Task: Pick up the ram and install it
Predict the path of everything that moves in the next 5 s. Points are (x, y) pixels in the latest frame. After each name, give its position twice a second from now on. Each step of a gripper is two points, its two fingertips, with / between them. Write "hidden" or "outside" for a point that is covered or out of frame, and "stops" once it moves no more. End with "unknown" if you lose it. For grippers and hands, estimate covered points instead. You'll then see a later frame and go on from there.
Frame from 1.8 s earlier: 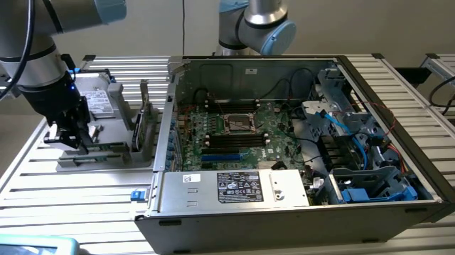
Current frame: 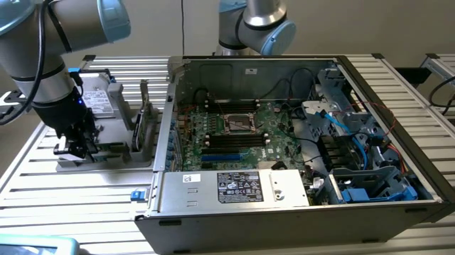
green RAM stick: (91, 159) (91, 159) (91, 159) (91, 159) (91, 160) (91, 160) (90, 159) (88, 157) (85, 154) (81, 150) (77, 144)
gripper: (93, 154)/(90, 163) (94, 154)/(90, 164) (95, 155)/(91, 164) (95, 156)/(91, 164) (93, 159)/(93, 161) (93, 160)/(93, 160) (93, 159)/(93, 160) (91, 157)/(91, 158) (88, 154)/(88, 155) (85, 149)/(85, 150) (81, 143)/(80, 144)

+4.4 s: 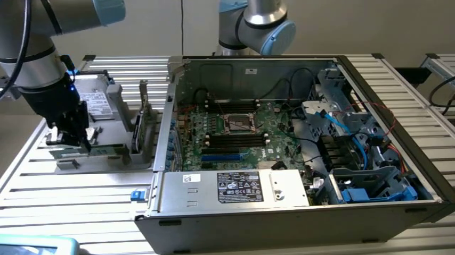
green RAM stick: (82, 152) (78, 146) (73, 139) (68, 133) (64, 127) (58, 120) (51, 113) (45, 106) (40, 99) (36, 93) (31, 86)
gripper: (86, 150)/(85, 151) (82, 145)/(81, 146) (77, 138)/(77, 139) (72, 132)/(72, 133) (67, 125)/(67, 125) (62, 117)/(61, 118) (56, 110)/(56, 111) (50, 102)/(49, 103) (44, 93)/(43, 94) (37, 85)/(37, 86) (32, 78)/(31, 79)

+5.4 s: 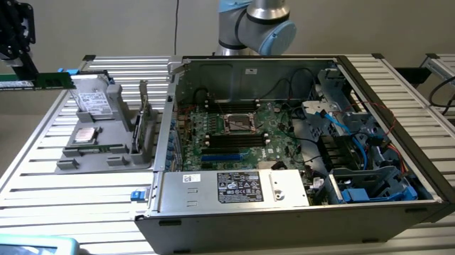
green RAM stick: (27, 81) (28, 81) (29, 80) (30, 79) (33, 79) (39, 80) (46, 81) (57, 75) (70, 70) (88, 66) (106, 62)
gripper: (32, 78)/(31, 79) (34, 77)/(33, 78) (35, 75)/(34, 76) (38, 73)/(37, 73) (35, 78)/(34, 79) (42, 80)/(41, 81) (54, 76)/(53, 77) (65, 71)/(64, 72) (80, 66)/(79, 67) (98, 61)/(98, 62) (116, 57)/(116, 58)

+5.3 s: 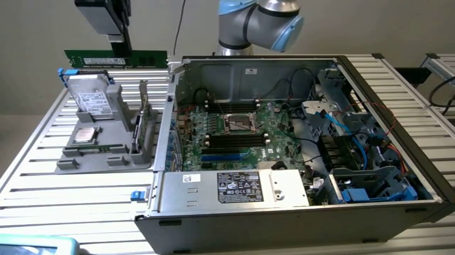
green RAM stick: (117, 59) (133, 56) (150, 54) (166, 52) (183, 50) (199, 49) (215, 47) (232, 48) (249, 50) (254, 54) (256, 58)
gripper: (126, 55)/(126, 55) (143, 52)/(143, 53) (159, 49)/(159, 50) (176, 47)/(176, 48) (192, 45)/(192, 46) (208, 44)/(208, 45) (224, 43)/(224, 44) (240, 44)/(240, 45) (255, 46)/(255, 47) (269, 51)/(270, 52) (273, 56)/(273, 57)

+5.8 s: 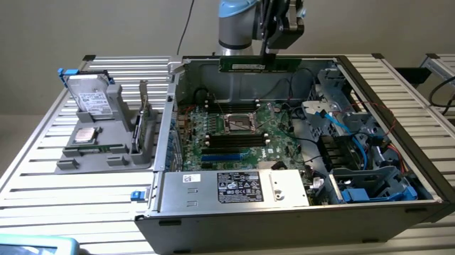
green RAM stick: (259, 65) (252, 67) (245, 69) (241, 71) (240, 74) (239, 78) (239, 82) stops
gripper: (267, 61)/(267, 62) (259, 63)/(259, 64) (251, 65)/(251, 66) (247, 68)/(247, 69) (246, 71)/(246, 72) (245, 75)/(245, 76) (244, 79)/(244, 80) stops

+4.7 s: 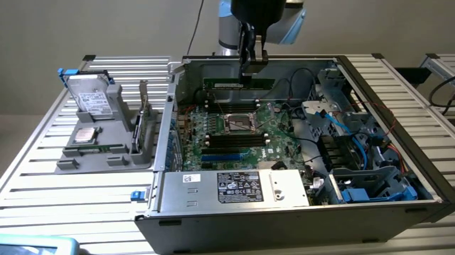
green RAM stick: (239, 84) (239, 85) (238, 88) (238, 91) (237, 95) (237, 97) stops
gripper: (244, 81)/(244, 82) (244, 81)/(244, 82) (243, 85)/(243, 86) (243, 89)/(243, 90) (242, 92)/(242, 93) (242, 95)/(242, 96) stops

